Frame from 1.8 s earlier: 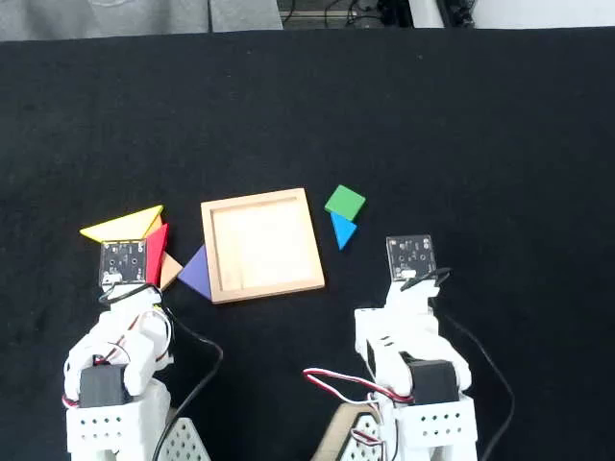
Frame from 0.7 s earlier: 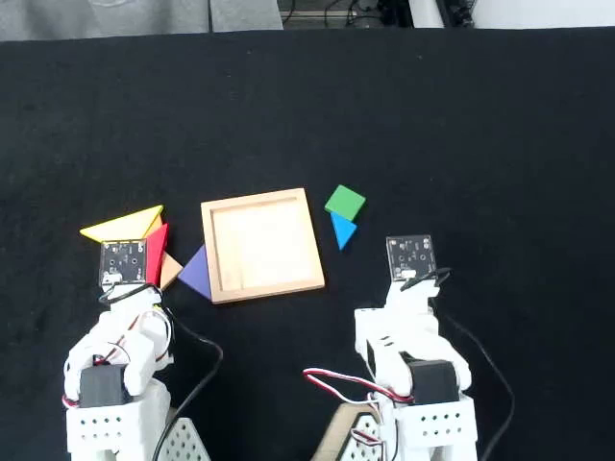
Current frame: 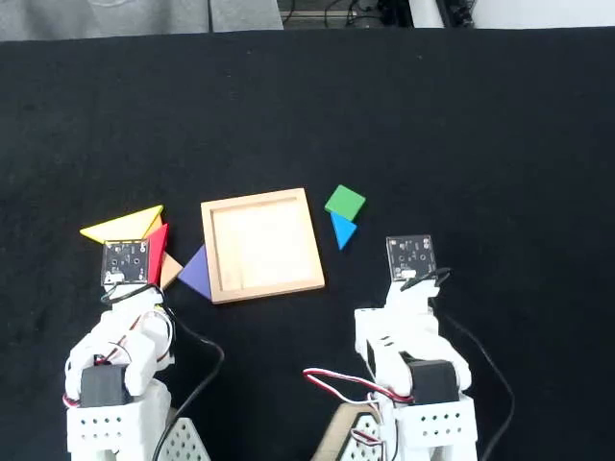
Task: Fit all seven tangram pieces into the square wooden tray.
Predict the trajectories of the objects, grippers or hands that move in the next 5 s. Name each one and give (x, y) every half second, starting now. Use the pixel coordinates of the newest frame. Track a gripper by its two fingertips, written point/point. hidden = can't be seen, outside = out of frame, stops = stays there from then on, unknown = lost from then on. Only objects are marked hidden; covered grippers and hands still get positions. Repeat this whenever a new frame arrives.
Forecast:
left gripper: (129, 300)/(142, 299) (81, 284)/(97, 272) (68, 257)/(101, 255) (74, 261)/(105, 260) (86, 272)/(110, 270) (94, 276)/(116, 273) (98, 272)/(123, 268) (99, 273)/(124, 269) (99, 273)/(124, 269) (98, 273)/(123, 269) (109, 268)/(135, 265)
right gripper: (381, 303)/(407, 300) (381, 303)/(407, 300) (381, 303)/(407, 300) (380, 303)/(406, 299) (377, 302)/(403, 298) (372, 293)/(400, 288) (363, 257)/(394, 250) (356, 185)/(380, 176) (351, 175)/(377, 165) (405, 167)/(433, 160) (387, 175)/(413, 169)

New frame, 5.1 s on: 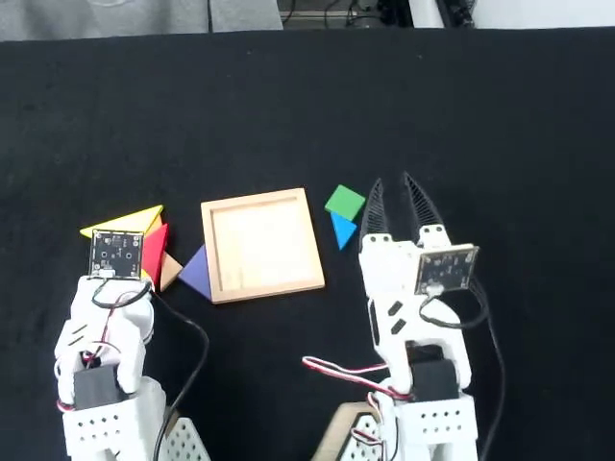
large red triangle: (145, 262) (145, 262) (145, 262) (145, 262) (145, 262) (145, 262) (138, 274) stops
left gripper: (111, 267)/(138, 264) (109, 220)/(125, 218) (119, 210)/(149, 206) (123, 253)/(174, 254) (108, 268)/(171, 269) (104, 270)/(169, 270) (103, 275)/(171, 275) (102, 277)/(172, 274) (100, 280)/(170, 276) (101, 281)/(164, 277) (102, 279)/(159, 276)
right gripper: (380, 178)/(405, 172) (393, 190)/(427, 187) (399, 199)/(437, 196) (390, 202)/(428, 196) (378, 203)/(414, 195) (377, 203)/(413, 194) (372, 203)/(409, 194) stops

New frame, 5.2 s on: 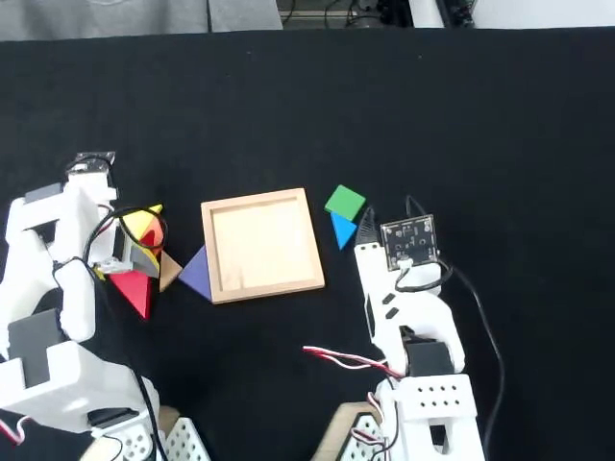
large red triangle: (135, 271) (193, 241) (216, 231) (214, 230) (214, 232) (214, 232) (214, 232) (218, 230) (235, 236) (264, 262) (270, 269)
left gripper: (102, 278)/(159, 276) (152, 243)/(178, 242) (187, 223)/(242, 229) (174, 221)/(241, 229) (176, 232)/(243, 238) (179, 234)/(245, 237) (179, 234)/(235, 237) (184, 231)/(238, 236) (208, 229)/(251, 248) (244, 238)/(271, 283) (252, 240)/(276, 290)
right gripper: (370, 205)/(407, 196) (372, 205)/(409, 196) (390, 204)/(429, 196) (388, 203)/(427, 196) (388, 203)/(427, 196) (388, 203)/(427, 196) (388, 203)/(427, 196) (388, 203)/(427, 196) (392, 202)/(431, 196) (403, 200)/(442, 195) (413, 199)/(452, 196)

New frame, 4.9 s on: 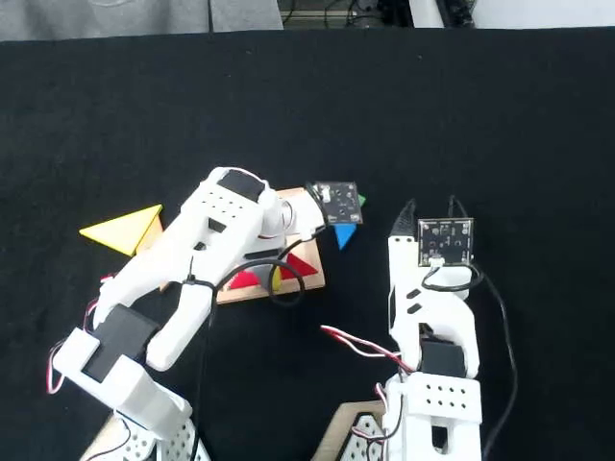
large yellow triangle: (124, 230) (124, 230) (124, 230) (124, 230) (124, 230) (124, 230) (124, 230) (124, 230) (125, 229) (133, 226) (169, 211)
left gripper: (252, 240)/(275, 291) (254, 241)/(280, 288) (249, 237)/(278, 286) (189, 214)/(227, 252) (141, 204)/(182, 238) (109, 216)/(143, 253) (96, 222)/(126, 263) (106, 221)/(135, 263) (108, 220)/(134, 262) (117, 215)/(141, 253) (150, 204)/(198, 224)

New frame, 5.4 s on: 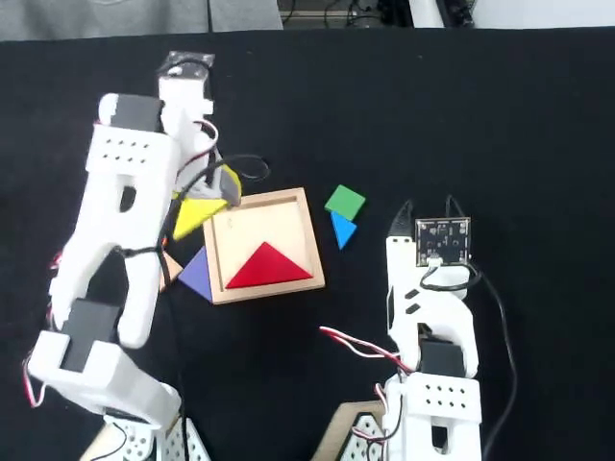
large yellow triangle: (195, 201) (228, 226) (232, 234) (233, 241) (234, 246) (234, 246) (234, 246) (232, 248) stops
left gripper: (175, 196)/(239, 203) (205, 226)/(265, 219) (218, 227)/(282, 215) (229, 225)/(298, 209) (240, 226)/(311, 210) (249, 230)/(319, 225) (257, 233)/(326, 239) (242, 238)/(310, 241) (225, 243)/(292, 242) (198, 247)/(260, 242) (165, 249)/(222, 243)
right gripper: (410, 199)/(450, 195) (410, 199)/(450, 195) (410, 199)/(450, 195) (410, 199)/(450, 195) (410, 199)/(450, 195) (410, 199)/(450, 195) (410, 199)/(450, 195) (410, 199)/(450, 195) (410, 199)/(450, 195) (405, 200)/(444, 195) (398, 201)/(436, 195)

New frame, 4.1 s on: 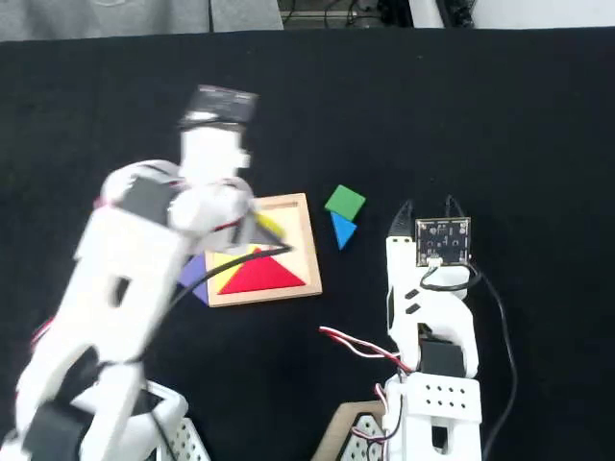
orange parallelogram: hidden hidden hidden (151, 245) (151, 244) (150, 244) (150, 243) (150, 243) (149, 241) (145, 237) (140, 224)
left gripper: (221, 245)/(287, 242) (189, 247)/(250, 243) (157, 249)/(212, 243) (125, 252)/(174, 244) (127, 245)/(170, 250) (129, 239)/(167, 256) (132, 233)/(165, 261) (136, 231)/(167, 262) (138, 230)/(162, 260) (138, 227)/(157, 250) (133, 215)/(156, 238)
right gripper: (410, 199)/(450, 195) (403, 200)/(442, 195) (396, 201)/(434, 195) (389, 203)/(427, 195) stops

